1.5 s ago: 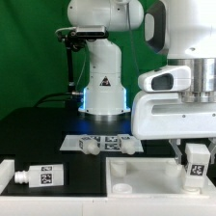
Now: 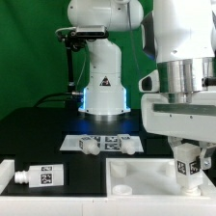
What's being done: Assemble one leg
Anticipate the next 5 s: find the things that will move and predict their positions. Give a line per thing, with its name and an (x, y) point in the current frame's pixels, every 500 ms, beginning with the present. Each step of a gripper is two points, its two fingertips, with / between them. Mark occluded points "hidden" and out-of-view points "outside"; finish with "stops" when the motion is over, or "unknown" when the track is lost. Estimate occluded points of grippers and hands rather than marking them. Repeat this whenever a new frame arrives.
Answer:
white table leg with tags: (189, 168) (189, 168) (189, 168) (191, 168) (192, 168) (191, 169) (190, 169) (190, 169) (192, 169) stops
gripper: (186, 163)/(199, 166) (176, 156)/outside (173, 162)/(210, 158) (180, 162)/(207, 159) (184, 161)/(202, 161) (182, 160)/(197, 163) (182, 160)/(195, 164) (171, 161)/(212, 164) (178, 163)/(213, 162) (188, 163)/(205, 164) (189, 164)/(204, 168)

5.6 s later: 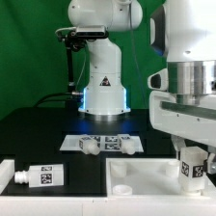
gripper: (185, 161)/(211, 170) (177, 162)/outside (181, 166)/(210, 167) (187, 166)/(205, 168) (191, 165)/(202, 170) (177, 164)/(209, 172) (167, 165)/(209, 168) (171, 166)/(212, 166) (182, 166)/(201, 167) (188, 162)/(197, 168) (189, 165)/(195, 171)

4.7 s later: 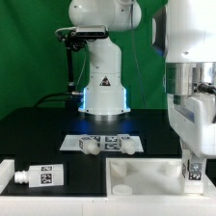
gripper: (189, 165)/(195, 171) (184, 164)/(204, 173) (174, 165)/(214, 173) (175, 170)/outside (186, 171)/(203, 175) (188, 170)/(197, 176) (192, 171)/(193, 177) (192, 166)/(207, 176) (181, 164)/outside (176, 167)/(211, 172) (186, 167)/(200, 172)

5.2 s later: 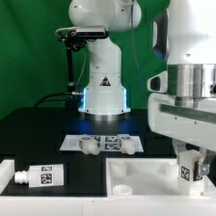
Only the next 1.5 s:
gripper: (187, 167)/(199, 172) (193, 167)/(193, 173) (193, 165)/(191, 176) (203, 138)/(206, 146)

